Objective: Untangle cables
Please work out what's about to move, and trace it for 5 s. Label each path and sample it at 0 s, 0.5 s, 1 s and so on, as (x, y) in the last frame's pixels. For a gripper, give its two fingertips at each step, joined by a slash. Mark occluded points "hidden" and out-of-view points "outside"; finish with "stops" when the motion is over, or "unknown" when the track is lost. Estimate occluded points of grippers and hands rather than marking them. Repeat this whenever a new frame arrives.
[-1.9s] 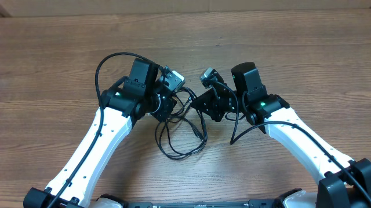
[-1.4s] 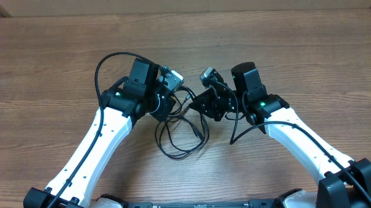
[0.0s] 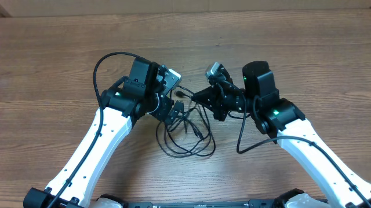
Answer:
thick black cable: (190, 120) (193, 116) (204, 102) (213, 94) (221, 95) (229, 95) (232, 87) (237, 79) (243, 73) (270, 79) (303, 88)
thin black cable: (183, 132) (183, 132) (185, 132) (188, 132) (193, 134) (198, 136) (200, 137) (200, 136) (200, 136) (207, 134) (216, 132)
black USB cable: (187, 127) (189, 125) (191, 118) (193, 115) (197, 116) (201, 116) (202, 116) (199, 115) (199, 113) (212, 112) (229, 111)
robot's left gripper: (156, 93)/(179, 109) (159, 96)/(182, 111) (139, 92)/(164, 104) stops
robot's right gripper: (194, 97)/(194, 97) (203, 89)/(203, 89) (216, 75)/(216, 75) (226, 60)/(226, 60) (249, 53)/(249, 53) (266, 53)/(266, 53) (231, 18)/(231, 18) outside outside outside outside

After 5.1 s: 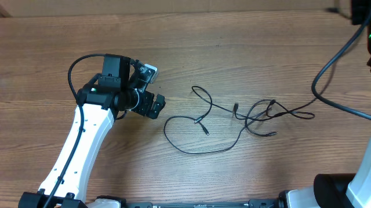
thick black cable: (310, 90) (273, 70) (263, 64) stops
black USB cable: (232, 110) (219, 108) (215, 108) stops
robot's left gripper: (140, 93)/(164, 104) (140, 93)/(164, 104) (140, 86)/(165, 97) (153, 89)/(175, 104) (194, 92)/(200, 122) (224, 95)/(223, 125) (240, 97)/(235, 125) (242, 103)/(235, 128) (243, 115)/(237, 133) (243, 115)/(237, 132) (243, 118)/(242, 124)

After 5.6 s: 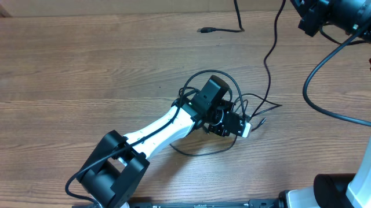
thick black cable: (262, 65) (272, 66) (272, 69) (269, 69) (266, 64) (266, 59) (264, 56) (260, 54) (266, 62) stops
thin black cable: (214, 129) (214, 131) (213, 138) (213, 138) (212, 136) (212, 133) stops
black USB cable: (216, 109) (217, 110) (220, 117) (220, 120) (220, 121) (223, 120) (221, 118) (216, 116) (213, 117) stops
robot's left gripper: (242, 124)/(242, 125) (243, 123)/(243, 123) (241, 120)/(241, 120) (241, 123)/(241, 123) (248, 124)/(248, 124) (259, 123)/(259, 123) (269, 124)/(274, 130) (258, 113)/(278, 134) (223, 106)/(248, 122) (234, 113)/(254, 135) (245, 132)/(248, 141)

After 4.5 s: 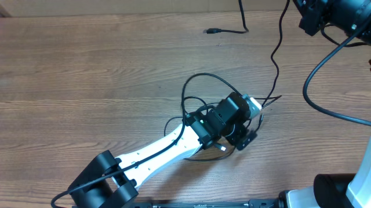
thick black cable: (265, 61) (265, 61) (265, 61) (265, 61) (265, 61) (265, 61) (272, 65) (270, 64) (265, 61) (262, 60) (257, 57)
black USB cable: (213, 117) (213, 117) (213, 117) (213, 117) (213, 117) (213, 117) (220, 117) (222, 117) (219, 116) (217, 115) (215, 114)
robot's left gripper: (234, 113)/(254, 135) (245, 132)/(248, 141) (236, 126)/(242, 144) (234, 106)/(237, 129) (238, 116)/(238, 124) (242, 124)/(242, 125) (259, 135)/(259, 135) (264, 133)/(264, 133) (261, 121)/(268, 132) (252, 110)/(269, 134) (242, 106)/(261, 128)

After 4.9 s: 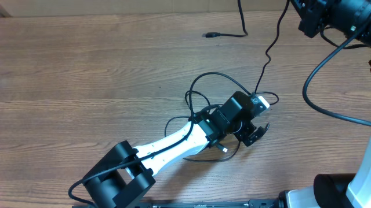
thick black cable: (260, 58) (246, 55) (239, 55) (225, 43) (241, 35) (278, 34) (310, 47) (287, 36) (286, 37) (268, 34) (292, 44)
thin black cable: (212, 133) (209, 133) (205, 132) (202, 131) (200, 129) stops
black USB cable: (216, 114) (211, 112) (206, 113) (195, 110) (188, 107) (184, 105) stops
robot's left gripper: (245, 108)/(263, 130) (215, 106)/(237, 123) (192, 106)/(214, 122) (166, 90)/(189, 103) (154, 81)/(175, 96) (151, 83)/(168, 100) (166, 86)/(181, 103) (174, 83)/(187, 102) (174, 83)/(187, 102) (173, 83)/(186, 102) (158, 80)/(174, 99)

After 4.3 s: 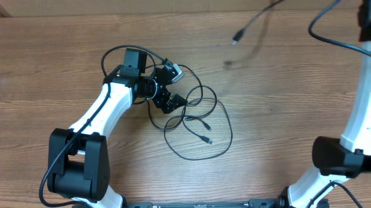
thick black cable: (258, 30) (282, 40) (306, 50) (330, 60) (330, 60) (330, 60) (330, 60) (330, 59) (330, 59) (329, 53) (328, 47)
robot's left gripper: (174, 83)/(187, 102) (163, 81)/(178, 100) (157, 80)/(173, 99) stops
robot's right gripper: outside outside outside outside outside (349, 60)/outside (349, 74)/outside (345, 82)/outside (352, 69)/outside (349, 59)/outside (343, 49)/(368, 52)

